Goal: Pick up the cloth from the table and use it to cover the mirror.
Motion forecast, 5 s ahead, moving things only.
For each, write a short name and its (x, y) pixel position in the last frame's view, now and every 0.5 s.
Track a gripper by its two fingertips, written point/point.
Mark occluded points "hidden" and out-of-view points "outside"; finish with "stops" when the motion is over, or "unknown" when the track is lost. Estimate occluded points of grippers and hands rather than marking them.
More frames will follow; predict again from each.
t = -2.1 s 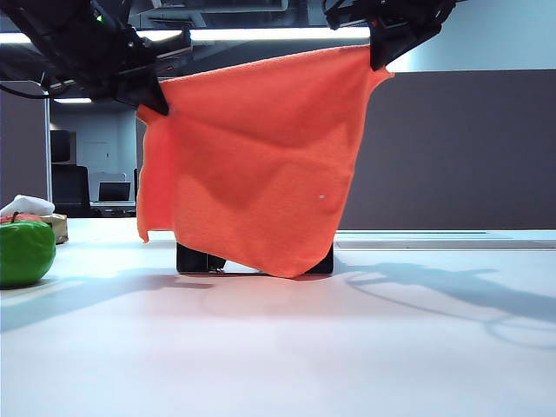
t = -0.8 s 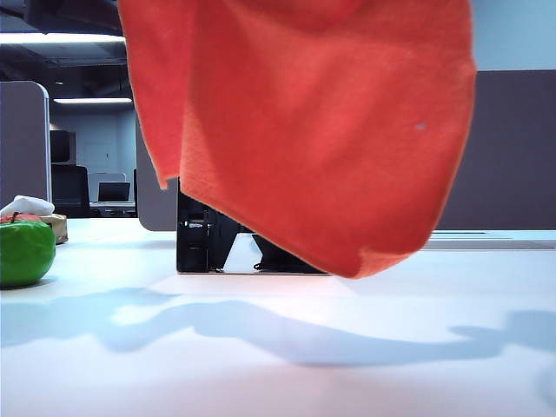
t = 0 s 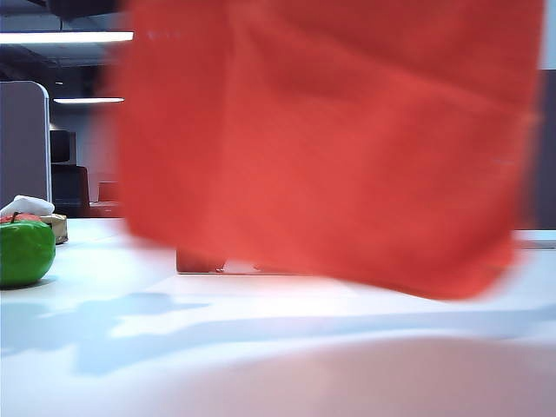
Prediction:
orange cloth: (330, 109) (524, 128) (410, 130) (418, 111) (404, 80) (383, 45) (429, 40) (445, 48) (451, 61) (458, 40) (472, 23)
robot's left gripper: (179, 3)/outside outside outside outside outside (297, 0)/outside (317, 32)/outside outside outside outside outside

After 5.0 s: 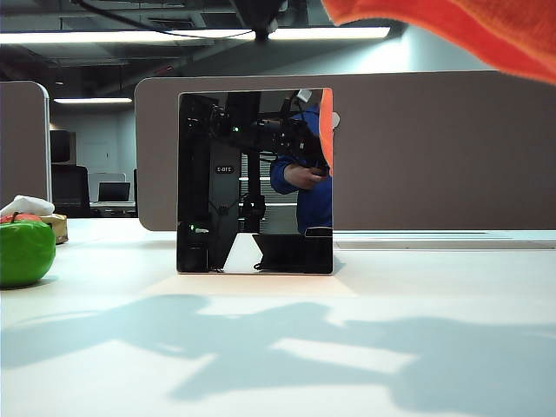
orange cloth: (473, 22) (481, 29) (427, 85) (338, 93) (291, 127) (265, 144) (260, 119) (267, 120) (266, 121) (265, 131) (262, 145)
robot's left gripper: outside outside (369, 31)/(370, 28) outside outside (163, 105)/(165, 104) (167, 66)/(169, 66) (172, 85)/(174, 85) (171, 74)/(173, 74) (166, 82)/(169, 81) (162, 110)/(165, 109)
robot's right gripper: outside outside outside outside outside (374, 50)/(376, 49) (369, 41)/(371, 40) (396, 29)/(397, 28) (393, 33)/(394, 32) (384, 48)/(386, 48) (379, 80)/(380, 79)

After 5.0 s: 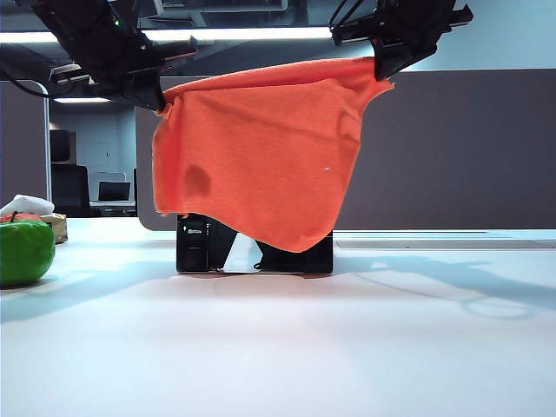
orange cloth: (261, 146) (261, 147) (259, 147) (261, 147) (269, 147) (261, 162) stops
robot's left gripper: (162, 110)/(164, 109) (158, 110)/(165, 109) (116, 43)/(163, 36) (114, 56)/(161, 51) (113, 60)/(161, 54) (114, 59)/(161, 54) (115, 67)/(156, 64) (124, 122)/(149, 122) (140, 147)/(142, 147) (147, 165)/(150, 165) (123, 164)/(170, 166)
robot's right gripper: (378, 80)/(379, 79) (376, 79)/(378, 79) (362, 61)/(389, 57) (354, 40)/(401, 34) (385, 58)/(442, 38) (362, 82)/(413, 70) (343, 76)/(392, 70) stops

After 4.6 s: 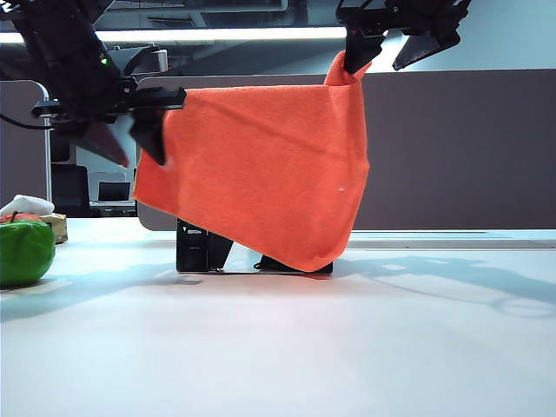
orange cloth: (261, 162) (261, 162) (261, 162) (261, 162) (261, 162) (262, 163) (263, 165) (264, 170) (265, 173) (268, 173) (270, 173)
robot's left gripper: (137, 165)/(161, 165) (116, 160)/(162, 164) (130, 160)/(161, 155) (141, 166)/(159, 162) (146, 174)/(156, 172) (148, 177)/(150, 177) (144, 187)/(145, 187) (139, 204)/(141, 204) (133, 223)/(134, 223) (118, 224)/(154, 215) (112, 221)/(162, 209)

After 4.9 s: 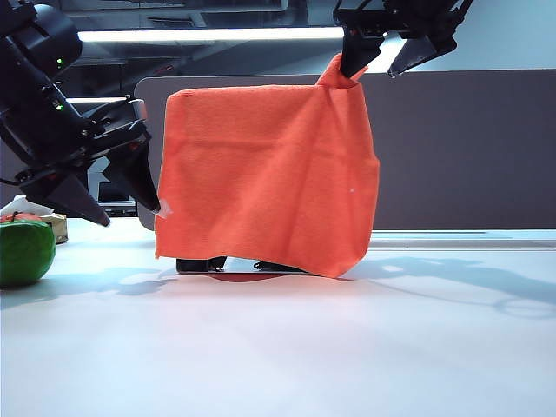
orange cloth: (270, 173) (270, 174) (272, 175) (271, 177) (259, 178) stops
robot's left gripper: (112, 225)/(161, 214) (120, 171)/(168, 156) (156, 74)/(192, 45) (160, 63)/(191, 37) (161, 58)/(191, 33) (142, 26)/(143, 26) outside outside outside outside outside
robot's right gripper: (339, 80)/(387, 75) (327, 79)/(373, 80) (371, 85)/(424, 69) (395, 82)/(451, 59) (399, 84)/(455, 60) (420, 48)/(420, 48) outside outside outside outside outside

